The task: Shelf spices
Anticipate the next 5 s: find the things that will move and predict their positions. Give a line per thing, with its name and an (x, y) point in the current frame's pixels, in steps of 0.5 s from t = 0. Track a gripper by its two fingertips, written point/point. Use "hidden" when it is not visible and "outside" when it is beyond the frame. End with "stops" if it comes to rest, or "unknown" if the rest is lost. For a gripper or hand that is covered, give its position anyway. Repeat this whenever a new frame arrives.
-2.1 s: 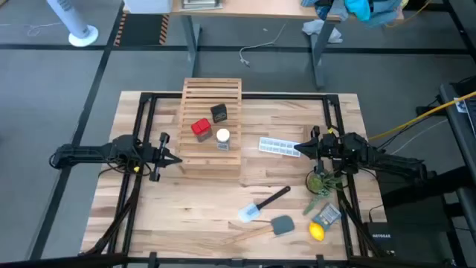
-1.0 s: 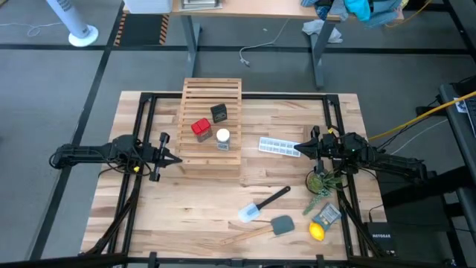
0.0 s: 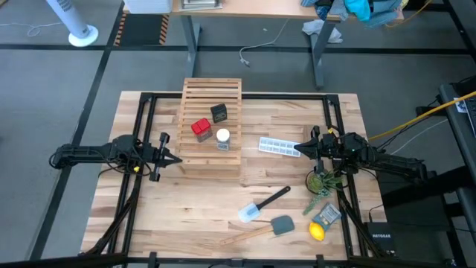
red-lidded spice tin: (202, 130) (202, 130) (202, 130) (202, 130) (202, 130) (202, 130) (205, 131) (205, 131) (209, 130) stops
robot's left gripper: (182, 161)/(182, 161) (182, 162)/(182, 162) (182, 152)/(182, 152) (184, 141)/(184, 146) (188, 136)/(188, 146) (188, 121)/(192, 132) (196, 128)/(199, 138) (196, 127)/(200, 137) (204, 133)/(209, 143) (207, 133)/(212, 142) (209, 128)/(214, 138)

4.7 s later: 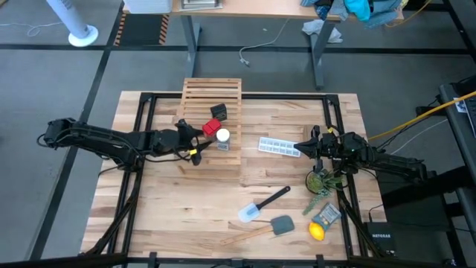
red-lidded spice tin: (211, 130) (211, 129) (205, 125) (198, 122) (194, 144) (197, 169) (207, 190) (218, 200) (222, 201) (223, 198) (225, 195)
robot's left gripper: (207, 132)/(212, 141) (209, 125)/(214, 134) (209, 124)/(213, 131) (196, 122)/(200, 129) (192, 143)/(194, 151) (199, 171)/(200, 180) (207, 189)/(209, 197) (218, 202)/(220, 210) (222, 197)/(225, 204) (224, 192)/(228, 200) (225, 191)/(231, 202)

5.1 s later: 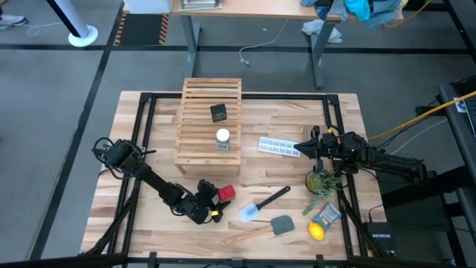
robot's left gripper: (225, 191)/(231, 202) (222, 190)/(228, 201) (214, 185)/(220, 199) (210, 159)/(218, 173) (191, 132)/(202, 145) (181, 120)/(192, 132) (186, 116)/(194, 126) (191, 106)/(198, 114) (189, 104)/(197, 112) stops

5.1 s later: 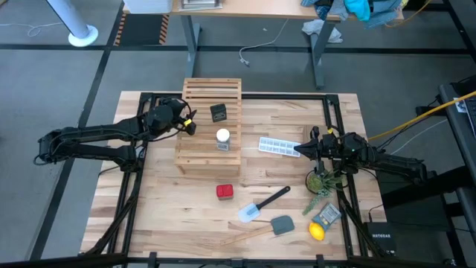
black spice tin: (219, 113) (219, 113) (219, 113) (219, 113) (219, 113) (219, 113) (219, 113) (219, 113) (219, 112) (213, 115) (204, 122)
robot's left gripper: (188, 103)/(196, 110) (191, 106)/(198, 112) (197, 110)/(203, 118) (198, 111)/(204, 119) (199, 111)/(205, 119) (195, 107)/(207, 120) (203, 109)/(213, 124) (209, 103)/(217, 120) (214, 103)/(221, 117) (218, 111)/(220, 116) (210, 114)/(213, 118)

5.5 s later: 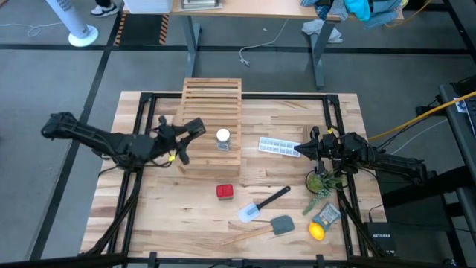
black spice tin: (196, 128) (200, 160) (205, 193) (221, 211) (230, 211) stops
robot's left gripper: (194, 126)/(197, 131) (193, 155)/(196, 160) (204, 191)/(207, 197) (222, 209)/(224, 215) (230, 209)/(231, 215) (230, 206)/(231, 212) (228, 202)/(233, 214) (226, 201)/(232, 219) (214, 188)/(226, 205) (215, 162)/(229, 178) (194, 137)/(211, 152)

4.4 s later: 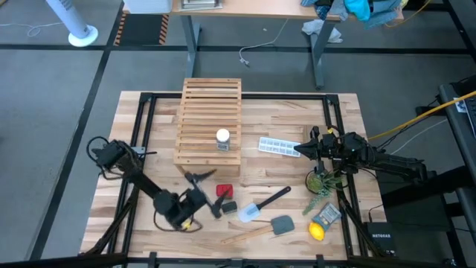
white-capped spice jar: (223, 140) (223, 140) (223, 140) (223, 140) (223, 140) (223, 140) (223, 140) (223, 140) (224, 144) (213, 162) (200, 183)
robot's left gripper: (217, 170)/(231, 187) (199, 142)/(216, 157) (174, 128)/(188, 143) (190, 146)/(191, 165) (199, 139)/(200, 156) (207, 134)/(207, 150) (221, 132)/(221, 149) (230, 133)/(229, 151) (233, 141)/(232, 150) (227, 147)/(227, 157) (207, 174)/(209, 185)

